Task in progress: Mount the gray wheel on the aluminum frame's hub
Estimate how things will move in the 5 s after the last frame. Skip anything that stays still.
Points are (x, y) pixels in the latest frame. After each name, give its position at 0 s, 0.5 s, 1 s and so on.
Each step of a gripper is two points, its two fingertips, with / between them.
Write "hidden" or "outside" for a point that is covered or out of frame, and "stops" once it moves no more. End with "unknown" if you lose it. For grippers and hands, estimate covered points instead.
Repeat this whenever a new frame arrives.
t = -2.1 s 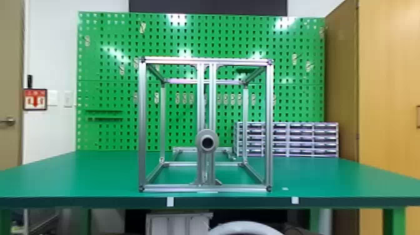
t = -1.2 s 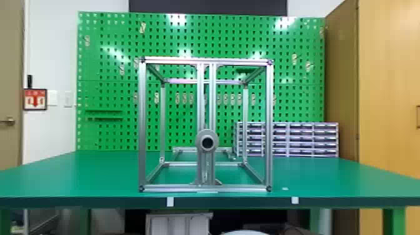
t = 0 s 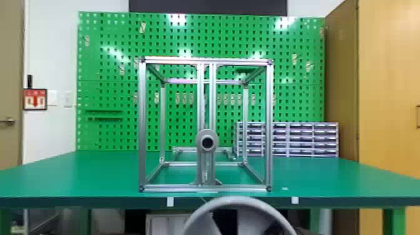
gray five-spoke wheel: (239, 230) (232, 223) (224, 204) (220, 180) (216, 164) (212, 148) (209, 136) (206, 135) (203, 134) (201, 134) (200, 132)
robot's left gripper: outside outside (103, 209)/(145, 213) (112, 185)/(154, 188) (120, 166)/(163, 168) (125, 157)/(168, 158) (126, 163)/(168, 163) (135, 165)/(172, 164) (146, 165)/(170, 164) (154, 163)/(165, 163) (149, 164)/(158, 162)
robot's right gripper: outside (284, 233)/(290, 232) (274, 205)/(280, 205) (273, 182)/(278, 182) (264, 166)/(270, 167) (258, 151)/(263, 152) (258, 147)/(263, 148) (257, 148)/(262, 149) (254, 146)/(259, 147) stops

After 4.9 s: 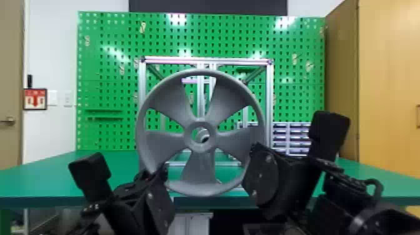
gray five-spoke wheel: (200, 133) (200, 129) (203, 133) (205, 136) (205, 137) (206, 140) stops
robot's left gripper: (151, 164)/(161, 162) (148, 158)/(158, 156) (150, 155)/(161, 153) (155, 154)/(167, 152) (158, 153)/(170, 151) (157, 156)/(170, 154) (157, 154)/(170, 152) (158, 151)/(171, 149) (158, 146)/(172, 145) stops
robot's right gripper: (254, 146)/(259, 148) (254, 146)/(259, 147) (251, 151)/(256, 152) (249, 150)/(254, 152) (248, 151)/(252, 152) (248, 154)/(253, 155) (249, 154)/(254, 155) (247, 153)/(252, 154) (245, 154)/(250, 154) (246, 157)/(250, 158) (246, 157)/(251, 158)

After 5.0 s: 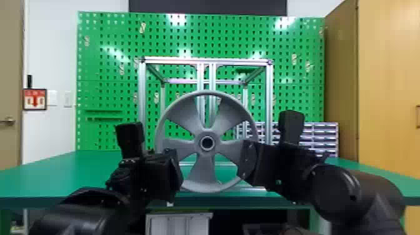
robot's left gripper: (156, 147)/(170, 146) (151, 149)/(174, 147) (144, 151)/(177, 149) (143, 150)/(177, 149) (134, 150)/(169, 148) (108, 185)/(147, 184) (87, 233)/outside outside outside outside outside
robot's right gripper: (246, 157)/(251, 158) (241, 155)/(257, 159) (236, 155)/(266, 162) (236, 154)/(269, 163) (245, 154)/(279, 166) (266, 185)/(303, 197) outside outside outside outside outside

